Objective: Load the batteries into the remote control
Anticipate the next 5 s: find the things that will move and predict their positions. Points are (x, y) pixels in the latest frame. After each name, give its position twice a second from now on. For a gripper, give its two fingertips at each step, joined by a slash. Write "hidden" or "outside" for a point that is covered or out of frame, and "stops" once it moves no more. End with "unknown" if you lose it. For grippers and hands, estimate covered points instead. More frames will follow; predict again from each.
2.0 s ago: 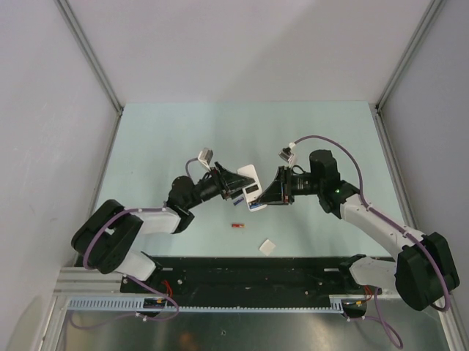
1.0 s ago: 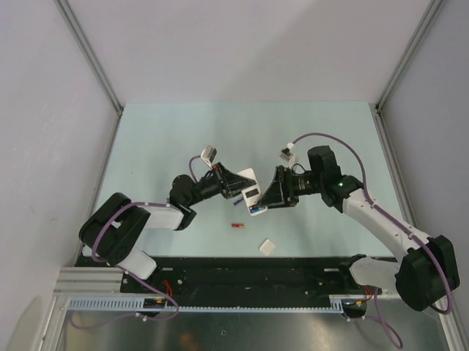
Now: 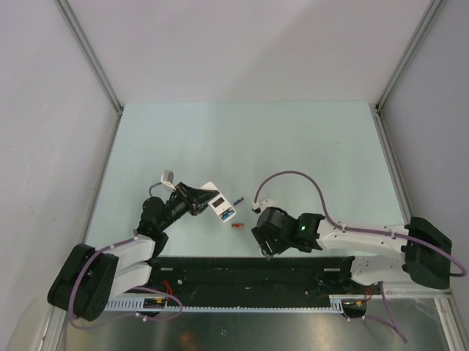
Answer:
robot's right gripper: (263, 251)/(277, 242) (257, 255)/(270, 245) (261, 253)/(269, 247) (265, 249)/(265, 249) (263, 234)/(268, 232) (265, 260)/(276, 251) (271, 257)/(278, 250) (273, 251)/(275, 250) (265, 253)/(277, 242) (263, 261)/(276, 248) (264, 264)/(276, 252)

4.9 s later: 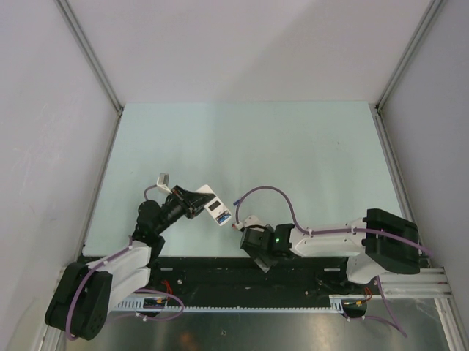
white battery cover: hidden hidden hidden hidden (273, 247) (272, 247) (271, 246) (270, 246) hidden hidden (262, 235)
robot's right gripper: (264, 264)/(276, 251) (262, 264)/(275, 251) (266, 259)/(281, 245) (264, 261)/(278, 247) (267, 254)/(278, 246) (267, 249)/(281, 241) (260, 253)/(275, 243) (260, 253)/(275, 244) (266, 251)/(277, 245) (273, 244)/(273, 244) (259, 238)/(261, 237)

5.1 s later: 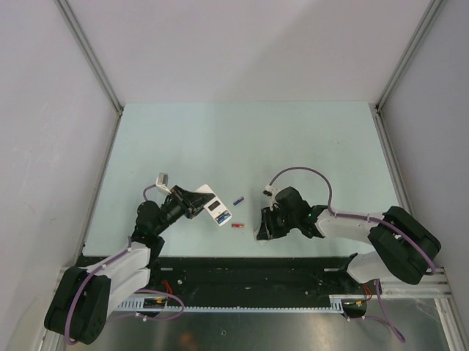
white remote control: (214, 205) (214, 205) (214, 205) (213, 204) (208, 198) stops
robot's left gripper: (213, 195)/(213, 194) (213, 196)/(213, 194) (213, 196)/(213, 194) (212, 195)/(212, 193) (204, 188)/(205, 186) stops
robot's right gripper: (258, 237)/(263, 236) (264, 233)/(277, 230) (256, 243)/(271, 236) (248, 226)/(273, 230) (250, 226)/(269, 238) (256, 227)/(270, 239) (251, 230)/(266, 241) (251, 230)/(265, 241) (255, 231)/(265, 237) (256, 227)/(271, 228) (250, 228)/(273, 230)

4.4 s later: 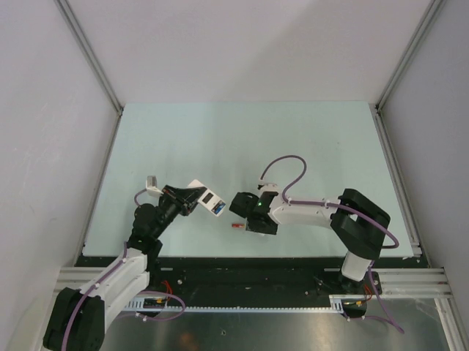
white battery cover: (262, 230) hidden hidden hidden (257, 218) (256, 218) stops
robot's right gripper: (256, 228)/(269, 230) (251, 226)/(274, 227) (258, 238)/(258, 238) (264, 227)/(264, 227) (262, 216)/(279, 215) (250, 223)/(271, 218) (252, 220)/(270, 214) (248, 219)/(263, 213) (247, 222)/(264, 215) stops

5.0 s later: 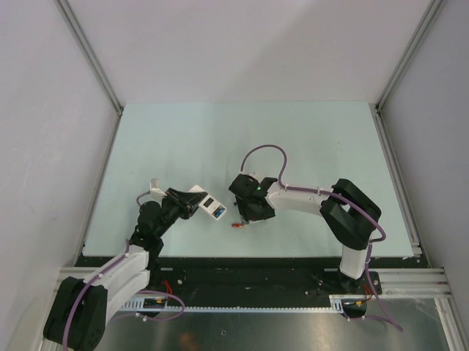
white remote control: (208, 202) (214, 202) (220, 203) (227, 204) (233, 200) stops
robot's left gripper: (204, 195)/(205, 193) (204, 195)/(205, 193) (210, 202)/(211, 199) (226, 195)/(227, 193) (233, 190)/(233, 188) stops
robot's right gripper: (249, 221)/(264, 218) (252, 220)/(263, 217) (260, 224)/(272, 220) (249, 229)/(260, 222) (243, 222)/(255, 215) (246, 221)/(257, 213) (246, 220)/(257, 212) (243, 218)/(254, 210) stops

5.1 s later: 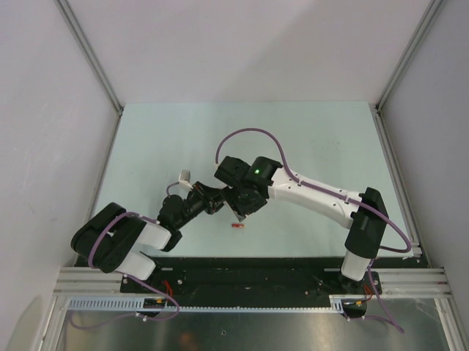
white battery cover: hidden hidden hidden hidden (248, 213) (250, 216) (258, 232) (273, 260) stops
robot's right gripper: (242, 218)/(253, 210) (242, 217)/(253, 210) (242, 217)/(253, 210) (243, 217)/(255, 209) (242, 217)/(256, 208) (243, 214)/(253, 208) (242, 212)/(252, 206) (259, 211)/(269, 207) (268, 249)/(278, 247) (270, 265)/(280, 264) (275, 257)/(286, 258)

